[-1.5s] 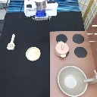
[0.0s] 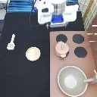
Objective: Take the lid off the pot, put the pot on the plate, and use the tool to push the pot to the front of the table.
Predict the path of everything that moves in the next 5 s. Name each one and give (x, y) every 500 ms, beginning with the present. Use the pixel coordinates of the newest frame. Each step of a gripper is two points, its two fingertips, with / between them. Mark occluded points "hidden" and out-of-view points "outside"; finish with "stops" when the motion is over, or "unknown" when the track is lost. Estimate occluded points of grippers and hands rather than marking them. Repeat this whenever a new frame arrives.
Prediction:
pink pot lid: (62, 48) (62, 48) (62, 48) (62, 48) (62, 48) (62, 48) (62, 48) (63, 47) (64, 44) (62, 37) (60, 35)
gripper: (50, 28)/(63, 27) (55, 39)/(68, 38) (56, 44)/(68, 42) (58, 46)/(69, 45) (58, 47)/(69, 46) (58, 48)/(68, 47) (61, 47)/(65, 47) (63, 47)/(64, 47) (64, 41)/(65, 41) (62, 34)/(63, 34) (59, 33)/(60, 33)

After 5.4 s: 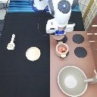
pink pot lid: (58, 35) (61, 36) (61, 38) stops
pink pot with cream handles: (62, 50) (62, 50) (62, 50) (62, 50) (62, 50) (62, 50) (62, 50) (62, 50) (61, 49) (61, 48) (54, 48)
reddish-brown toy food: (62, 50) (62, 50) (62, 50) (62, 50) (62, 50) (62, 50) (62, 50) (62, 50) (62, 49) (62, 48) (55, 47)
gripper: (58, 34)/(59, 34) (60, 35)/(61, 35) (61, 34)/(63, 34) (59, 30)/(69, 29) (57, 33)/(69, 33) (53, 41)/(65, 41) (51, 46)/(61, 46) (51, 47)/(60, 48) (53, 48)/(58, 48) (55, 48)/(56, 48) (50, 48)/(52, 48)

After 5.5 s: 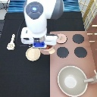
pink pot with cream handles: (47, 47) (35, 48) (30, 50) (30, 52) (31, 54) (32, 54) (34, 53) stops
reddish-brown toy food: (48, 46) (36, 47) (31, 49) (31, 52) (31, 54) (33, 53) (35, 52) stops
gripper: (40, 46)/(42, 46) (27, 46)/(29, 46) (21, 50)/(23, 50) (23, 54)/(25, 54) (25, 54)/(26, 54) (25, 54)/(27, 54) (29, 52)/(30, 52) (28, 53)/(30, 53) (22, 53)/(30, 52) (14, 47)/(26, 48) (8, 44)/(20, 45)

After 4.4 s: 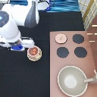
cream slotted spatula: (12, 43) (12, 43) (12, 43) (12, 43) (12, 43) (12, 43) (12, 43) (12, 43) (11, 43) (10, 40) (11, 36)
gripper: (15, 48)/(27, 49) (9, 45)/(21, 46) (5, 41)/(17, 42) (3, 38)/(14, 38) (2, 38)/(12, 38) (6, 38)/(15, 38) (9, 38)/(18, 38) (9, 37)/(17, 38) (12, 38)/(15, 38) (10, 36)/(13, 36) (12, 31)/(14, 30)

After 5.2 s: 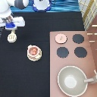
pink pot with cream handles: (34, 52) (34, 52) (34, 52) (34, 54) (34, 55) (34, 59) (35, 64) (34, 68) (31, 74) (31, 79) (31, 83)
round cream plate: (35, 54) (35, 54) (35, 54) (35, 55) (35, 57) (35, 60) (35, 66) (34, 70) (32, 76) (32, 80) (33, 84)
cream slotted spatula: (13, 34) (19, 32) (28, 32) (30, 36) (32, 40) (34, 45) (36, 49) (38, 53) (36, 58) (33, 62) (29, 66)
reddish-brown toy food: (34, 51) (34, 51) (34, 51) (34, 53) (35, 54) (35, 58) (35, 63) (34, 67) (32, 73) (32, 78) (32, 82)
gripper: (13, 29)/(15, 29) (19, 27)/(21, 27) (28, 27)/(30, 27) (33, 29)/(35, 29) (33, 34)/(35, 34) (33, 40)/(35, 40) (34, 44)/(36, 44) (39, 47)/(41, 47) (36, 52)/(38, 52) (32, 55)/(34, 55) (28, 59)/(30, 59)

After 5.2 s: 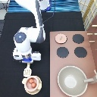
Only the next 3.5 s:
pink pot with cream handles: (32, 84) (33, 86) (34, 87) (34, 91) (33, 94) stops
round cream plate: (33, 85) (34, 87) (35, 88) (35, 91) (35, 94) stops
cream slotted spatula: (28, 68) (32, 67) (36, 66) (36, 72) (36, 74) (36, 70) (36, 66) (35, 61)
reddish-brown toy food: (32, 83) (33, 85) (35, 86) (35, 90) (35, 93) stops
gripper: (28, 61)/(31, 61) (32, 62)/(35, 62) (35, 59)/(37, 59) (35, 65)/(37, 65) (35, 67)/(37, 67) (35, 63)/(37, 63) (33, 60)/(36, 60) (32, 56)/(35, 56)

